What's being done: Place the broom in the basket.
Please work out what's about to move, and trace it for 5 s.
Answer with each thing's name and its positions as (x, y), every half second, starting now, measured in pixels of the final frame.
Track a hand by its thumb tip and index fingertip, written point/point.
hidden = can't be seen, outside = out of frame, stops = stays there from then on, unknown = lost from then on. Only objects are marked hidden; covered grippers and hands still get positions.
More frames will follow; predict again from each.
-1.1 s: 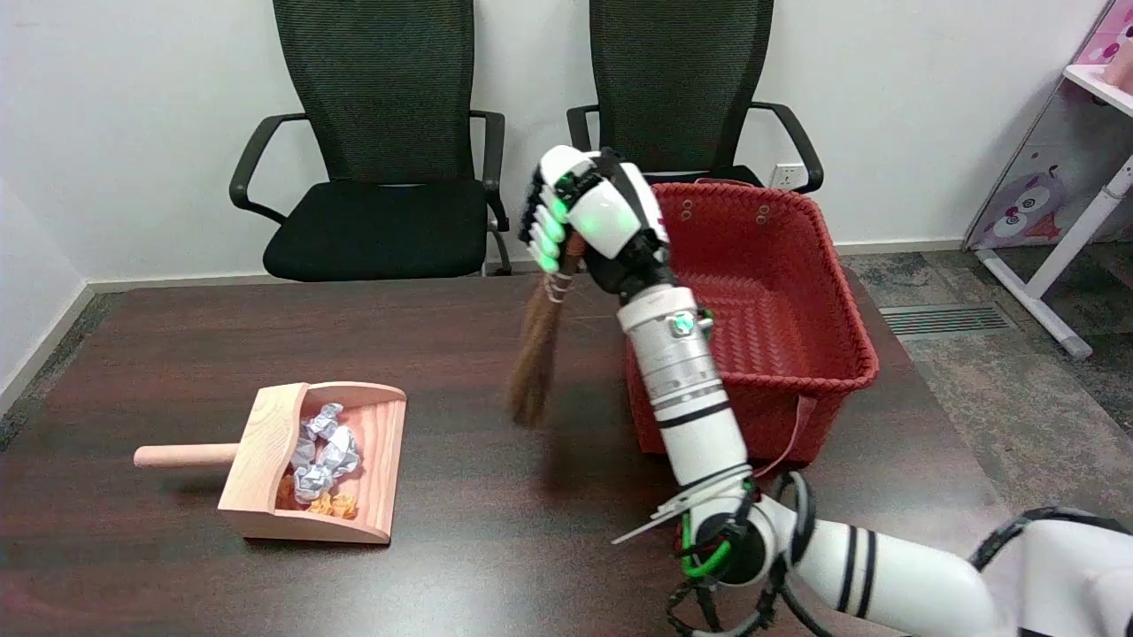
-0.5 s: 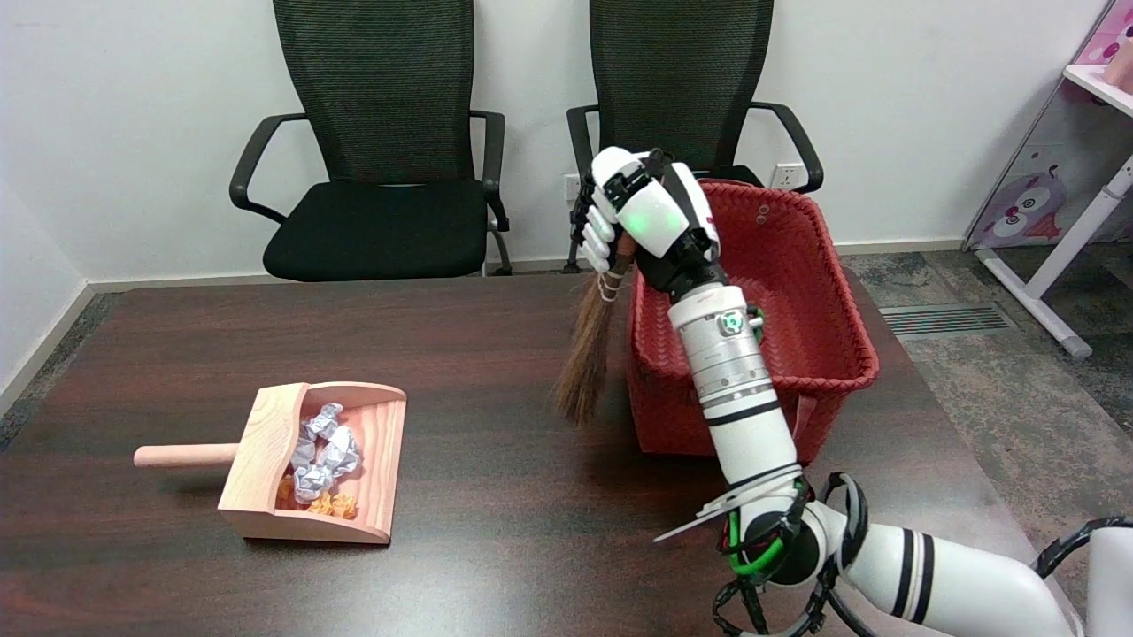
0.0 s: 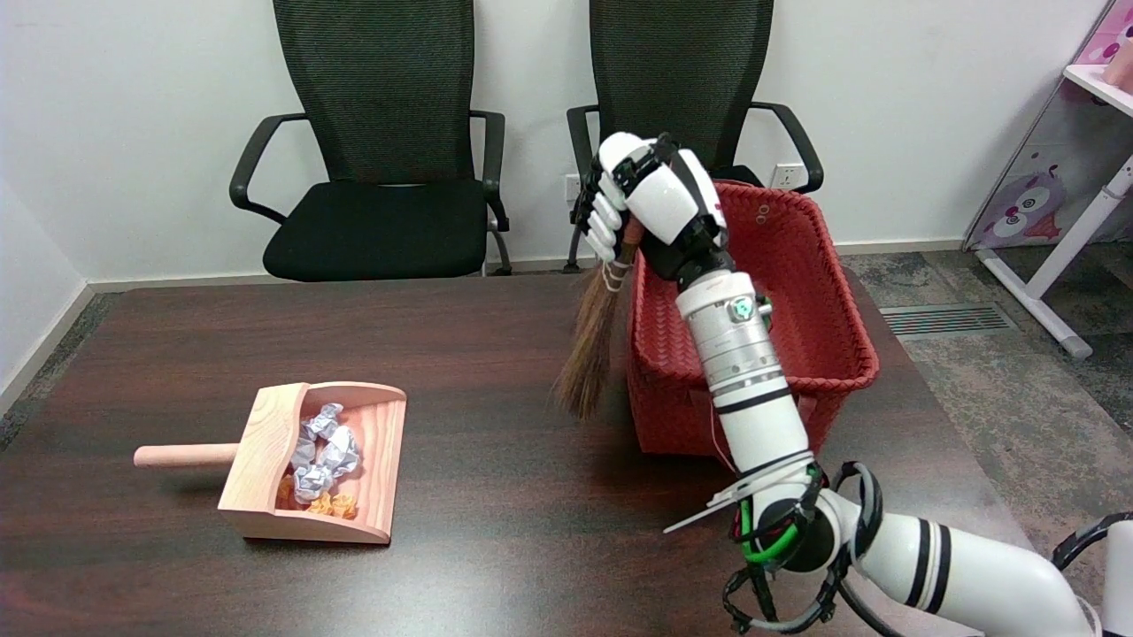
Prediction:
small straw broom: (604, 301) (645, 200) (697, 141) (723, 167) (735, 218) (716, 257) (694, 296) (680, 318) (672, 322) (667, 322) (661, 322)
white five-fingered robot hand: (605, 173)/(609, 198) (661, 57)/(672, 72) (716, 0)/(727, 5) (728, 34)/(738, 45) (723, 90)/(733, 115) (690, 143)/(699, 167) (656, 196)/(666, 220) (631, 236)/(631, 248) (614, 240)/(600, 225) (604, 207)/(596, 174) (594, 174)/(591, 123)

